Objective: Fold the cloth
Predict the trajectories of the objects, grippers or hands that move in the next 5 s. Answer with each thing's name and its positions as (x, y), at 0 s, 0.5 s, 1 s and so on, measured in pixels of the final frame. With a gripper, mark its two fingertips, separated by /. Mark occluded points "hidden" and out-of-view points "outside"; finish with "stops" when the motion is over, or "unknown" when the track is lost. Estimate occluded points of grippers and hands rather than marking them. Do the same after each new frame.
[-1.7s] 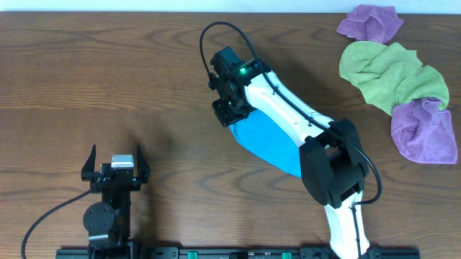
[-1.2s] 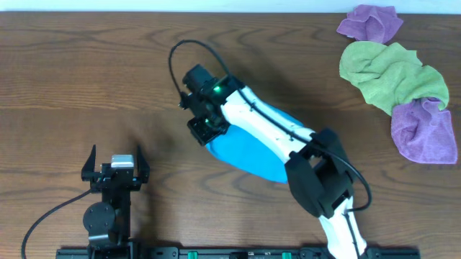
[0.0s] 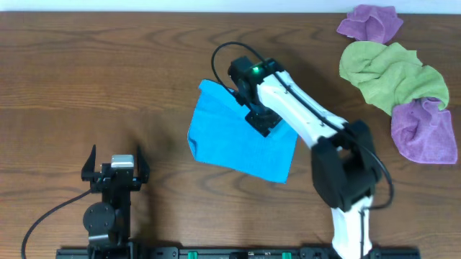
blue cloth: (242, 134) (242, 134) (242, 134) (242, 134) (242, 134) (246, 130) (254, 126) stops
robot's left gripper: (97, 147)/(137, 147) (97, 147)/(137, 147) (97, 147)/(137, 147) (97, 147)/(137, 147) (97, 147)/(137, 147) (97, 147)/(137, 147) (97, 147)/(137, 147) (97, 147)/(137, 147) (117, 142)/(155, 150) (163, 148)/(191, 174) (178, 160)/(201, 197)
robot's right gripper: (267, 132)/(280, 119) (273, 144)/(288, 131) (268, 140)/(282, 128) (273, 140)/(281, 132) (282, 130)/(282, 130) (311, 91)/(322, 89) (294, 104)/(321, 100) (258, 136)/(287, 120) (250, 161)/(282, 139) (260, 154)/(295, 137) (256, 158)/(291, 141)

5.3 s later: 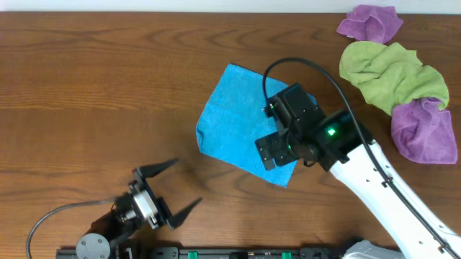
blue cloth: (256, 124) (256, 124) (256, 124) (256, 124) (256, 124) (256, 124) (256, 124) (256, 124) (257, 125) (260, 122) (269, 123)
robot's left gripper: (175, 158)/(199, 194) (153, 130)/(179, 143) (180, 116)/(207, 125) (187, 125)/(215, 137) (181, 134)/(210, 146) (187, 132)/(212, 142) (190, 135)/(209, 142) (193, 135)/(207, 141) (200, 140)/(200, 140) (204, 140)/(204, 141) (223, 155)/(223, 155)
robot's right gripper: (265, 150)/(302, 136) (287, 132)/(325, 129) (314, 125)/(350, 130) (300, 147)/(327, 154) (283, 169)/(304, 176) (282, 179)/(299, 185) (276, 180)/(291, 185) (273, 179)/(285, 184) (280, 182)/(280, 182) (293, 169)/(293, 169) (312, 175)/(312, 175)

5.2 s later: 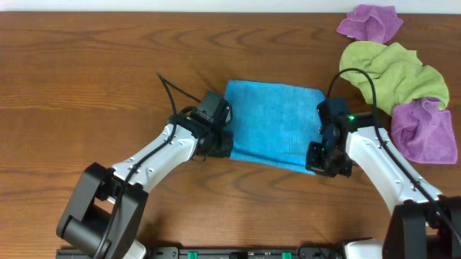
blue cloth: (274, 125) (277, 113) (274, 104) (274, 101) (273, 94) (273, 96) stops
robot's left gripper: (227, 146)/(228, 146) (235, 114)/(235, 114) (226, 90)/(226, 90) (233, 75)/(233, 75) (231, 64)/(231, 64) (226, 80)/(227, 80) (224, 87)/(225, 87) (216, 83)/(231, 83) (227, 74)/(228, 74) (238, 85)/(239, 85) (231, 88)/(232, 89)
robot's right gripper: (318, 170)/(318, 170) (320, 140)/(320, 140) (317, 119)/(317, 119) (315, 100)/(315, 100) (316, 93)/(316, 93) (316, 103)/(316, 103) (315, 107)/(316, 107) (314, 101)/(325, 105) (321, 93)/(321, 93) (320, 96)/(320, 96) (320, 100)/(320, 100)

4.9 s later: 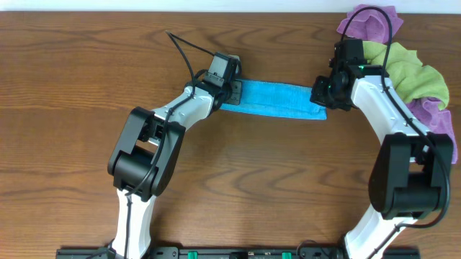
blue cloth: (273, 99) (269, 100) (264, 100) (256, 100) (248, 100) (246, 100) (248, 100) (256, 100) (264, 99) (254, 101) (245, 102)
robot's left gripper: (233, 88)/(233, 88) (229, 92)/(230, 92) (215, 97)/(216, 97) (202, 96)/(202, 96) (202, 96)/(202, 96) (202, 96)/(202, 96) (202, 96)/(203, 96) (204, 97)/(205, 97) (215, 82)/(216, 82) (171, 67)/(172, 67) (144, 85)/(146, 85)
robot's right gripper: (320, 99)/(320, 99) (321, 98)/(321, 98) (325, 99)/(325, 99) (298, 85)/(322, 90) (283, 93)/(303, 100) (282, 95)/(300, 101) (279, 98)/(290, 101) (290, 94)/(290, 94) (308, 89)/(308, 89) (274, 90)/(274, 90) (249, 98)/(249, 98)

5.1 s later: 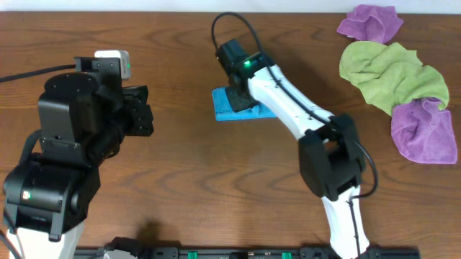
robot's left gripper: (143, 88)/(145, 88) (141, 91)/(145, 91) (139, 94)/(142, 94) (144, 99)/(173, 99) (190, 98)/(217, 97) (199, 102)/(222, 96) (206, 104)/(227, 96) (207, 104)/(228, 95) (213, 106)/(233, 98) (213, 107)/(235, 98) (215, 108)/(230, 102)
robot's right gripper: (246, 103)/(246, 103) (230, 104)/(230, 104) (201, 107)/(218, 100) (246, 81)/(276, 73) (292, 78)/(330, 73) (310, 72)/(349, 70) (316, 75)/(316, 75) (286, 87)/(286, 87) (270, 98)/(270, 98) (260, 100)/(260, 100) (258, 101)/(258, 101)

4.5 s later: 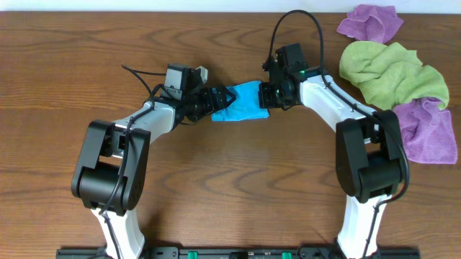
blue cloth: (241, 101) (240, 102) (223, 82) (194, 49) (146, 34) (91, 24) (97, 22) (98, 19) (101, 26) (109, 27) (112, 30)
robot's left gripper: (213, 107)/(235, 98) (215, 108)/(230, 102) (223, 106)/(223, 106) (192, 50)/(192, 50) (117, 27)/(117, 27) (86, 22)/(86, 22) (91, 15)/(91, 14) (91, 17)/(91, 16) (96, 28)/(96, 27) (105, 28)/(105, 27) (113, 43)/(105, 17)
robot's right gripper: (260, 100)/(260, 100) (258, 101)/(258, 101) (257, 107)/(257, 107) (277, 78)/(277, 78) (279, 73)/(279, 73) (279, 71)/(279, 71) (279, 73)/(279, 73) (279, 73)/(279, 73) (279, 73)/(279, 73) (279, 73)/(279, 73) (271, 72)/(287, 74)

